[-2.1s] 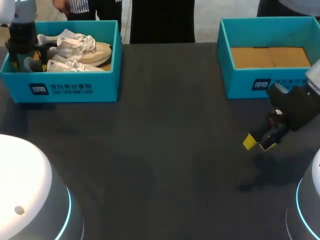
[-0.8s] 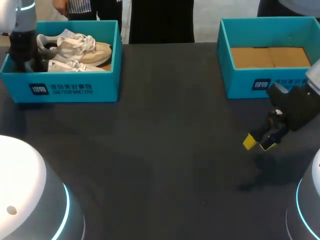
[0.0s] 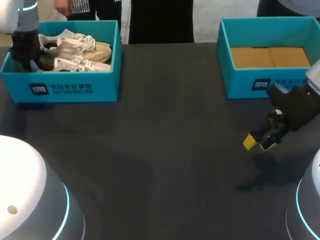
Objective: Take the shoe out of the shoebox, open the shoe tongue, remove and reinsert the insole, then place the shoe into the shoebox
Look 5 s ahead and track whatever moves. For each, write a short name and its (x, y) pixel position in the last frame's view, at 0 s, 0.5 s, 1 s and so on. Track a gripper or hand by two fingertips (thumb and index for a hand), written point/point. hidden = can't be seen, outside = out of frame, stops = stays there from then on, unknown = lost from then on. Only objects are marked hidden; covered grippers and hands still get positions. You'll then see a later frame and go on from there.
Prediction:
white sneaker with black logo: (69, 67) (67, 64) (64, 61) (62, 56) (57, 46) (60, 42) (64, 39) (69, 36) (83, 55) (102, 86) (124, 116)
human hand on the right: outside outside outside outside (274, 42)/(266, 49) (261, 31)/(254, 36) (246, 18)/(239, 21) (231, 4)/(224, 5) outside outside outside
robot's left gripper: (36, 75)/(32, 74) (33, 70)/(29, 70) (30, 69)/(25, 69) (25, 62)/(20, 62) (18, 51)/(13, 51) (12, 40)/(6, 40) (9, 28)/(3, 28) (21, 38)/(15, 38) (35, 59)/(29, 59) (52, 87)/(47, 86) (74, 119)/(68, 118)

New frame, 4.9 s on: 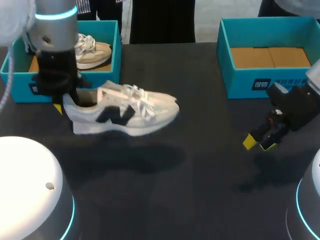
white sneaker with black logo: (121, 110) (138, 139) (154, 157) (165, 162) (172, 163) (175, 163) stops
robot's left gripper: (70, 112)/(64, 112) (87, 140)/(81, 139) (103, 156)/(97, 156) (116, 162)/(110, 162) (124, 161)/(119, 161) (129, 161)/(124, 160) (130, 161)/(125, 160) (142, 158)/(123, 155) (143, 144)/(114, 145) (133, 135)/(104, 144) (129, 132)/(100, 142)

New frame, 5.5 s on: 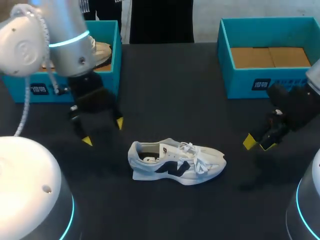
human hand on the left: outside (68, 14)/(63, 14) (67, 15)/(63, 14) (65, 14)/(60, 14) (58, 13)/(53, 13) outside outside outside outside outside outside
robot's left gripper: (117, 129)/(92, 144) (106, 130)/(89, 151) (92, 132)/(82, 153) (90, 139)/(80, 162) (91, 142)/(80, 166) (94, 143)/(85, 166) (102, 150)/(94, 172) (112, 150)/(106, 173) (112, 149)/(106, 171) (116, 147)/(113, 169) (123, 146)/(121, 168)

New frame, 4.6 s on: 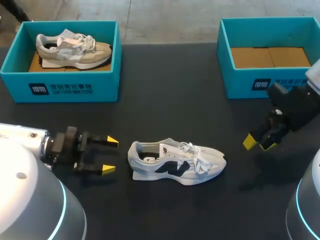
robot's left gripper: (117, 145)/(114, 167) (124, 146)/(122, 167) (132, 149)/(131, 171) (137, 150)/(135, 172) (142, 151)/(140, 172) (145, 152)/(142, 174) (148, 152)/(145, 174) (149, 153)/(146, 174) (149, 152)/(146, 173) stops

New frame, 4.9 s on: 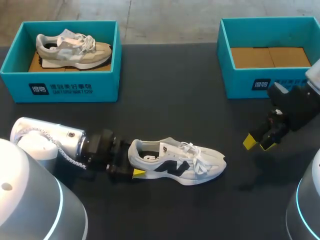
robot's right gripper: (247, 148)/(261, 148) (247, 148)/(261, 148) (247, 148)/(261, 148) (247, 148)/(261, 148) (241, 144)/(258, 143) (219, 138)/(241, 136) (200, 138)/(227, 137) (198, 138)/(226, 135) (176, 134)/(207, 127) (159, 139)/(189, 131) (156, 139)/(186, 131)

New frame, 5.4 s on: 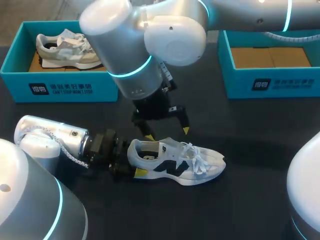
robot's right gripper: (156, 138)/(184, 133) (160, 145)/(187, 138) (157, 148)/(183, 140) (154, 152)/(178, 144) (160, 153)/(175, 148) (167, 152)/(181, 147) (173, 151)/(187, 147) (176, 150)/(188, 147) (175, 152)/(185, 150) (175, 151)/(182, 150) (179, 151)/(180, 151)

